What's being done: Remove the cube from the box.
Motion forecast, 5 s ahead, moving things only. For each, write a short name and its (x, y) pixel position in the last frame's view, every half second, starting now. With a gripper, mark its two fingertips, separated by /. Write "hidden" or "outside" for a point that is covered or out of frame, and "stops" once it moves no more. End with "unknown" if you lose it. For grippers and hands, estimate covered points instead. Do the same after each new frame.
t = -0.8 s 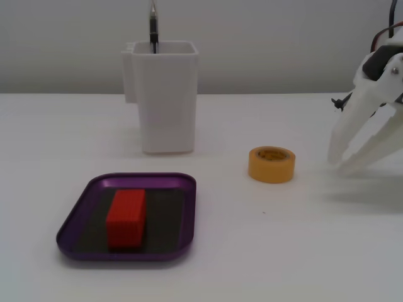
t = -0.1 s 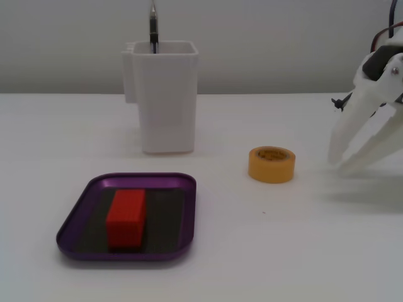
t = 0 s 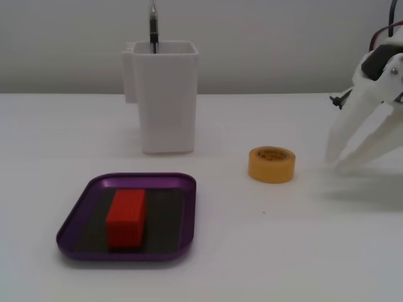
red block: (127, 218) (127, 218) (127, 218) (126, 218) (121, 213) (120, 163) (148, 137) (227, 113) (272, 201) (275, 216) (271, 218)
white robot gripper: (329, 161)/(337, 172) (298, 87)/(310, 99) (184, 152)/(223, 162) (104, 204)/(154, 210) (99, 207)/(142, 211) (100, 160)/(141, 166) (126, 137)/(165, 142) (199, 117)/(246, 111) (245, 200)/(287, 194) (243, 183)/(285, 183) (249, 138)/(291, 146)

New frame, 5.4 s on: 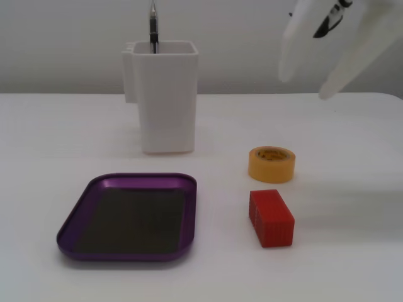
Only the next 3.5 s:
white robot gripper: (284, 81)/(323, 98) (312, 138)/(345, 156) (333, 173)/(360, 191) (346, 178)/(365, 191) (353, 179)/(361, 188) (344, 171)/(352, 180) stops

